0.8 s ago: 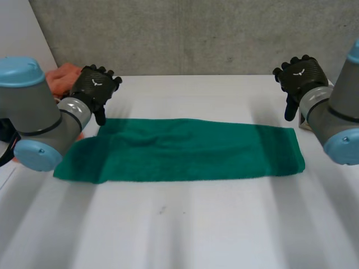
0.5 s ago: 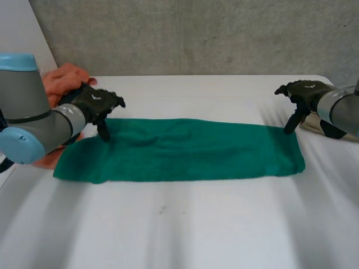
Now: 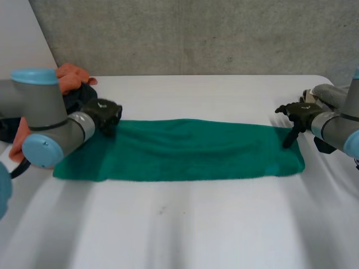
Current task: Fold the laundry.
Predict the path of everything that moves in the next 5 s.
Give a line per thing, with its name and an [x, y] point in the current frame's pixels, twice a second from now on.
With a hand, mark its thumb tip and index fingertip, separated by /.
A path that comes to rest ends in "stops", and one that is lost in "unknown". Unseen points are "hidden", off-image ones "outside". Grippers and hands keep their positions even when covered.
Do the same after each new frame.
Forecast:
green towel: [181, 150] [171, 131] [157, 70] [158, 105] [159, 141] [161, 153] [168, 92] [182, 45] [193, 130] [195, 131] [196, 135]
left robot hand: [111, 136]/[117, 123] [96, 80]/[101, 66] [70, 8]/[76, 2] [86, 71]/[96, 55] [102, 135]/[116, 109] [115, 152]/[127, 130] [122, 143]/[131, 129] outside [91, 133]/[95, 124] [91, 122]/[94, 113] [84, 125]/[89, 116]
right robot hand: [286, 146]/[276, 112] [255, 154]/[237, 118] [269, 62]/[265, 54] [262, 95]/[254, 78] [256, 129]/[242, 103] [255, 133]/[244, 114] [272, 84]/[266, 74] [286, 66]/[278, 49] [274, 152]/[258, 122] [276, 149]/[264, 128] [279, 157]/[270, 147]

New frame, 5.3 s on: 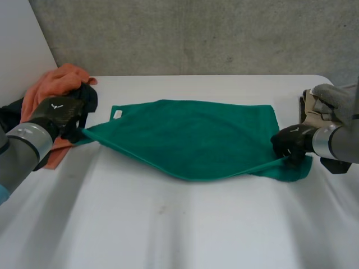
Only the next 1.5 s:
green towel: [195, 140] [187, 158] [180, 71] [177, 64]
left robot hand: [78, 138]/[82, 128] [48, 177]/[55, 165] [51, 38]/[54, 27] [78, 82]/[77, 72]
right robot hand: [288, 165]/[279, 156] [334, 168]/[325, 160] [320, 39]/[313, 27] [294, 79]/[287, 68]

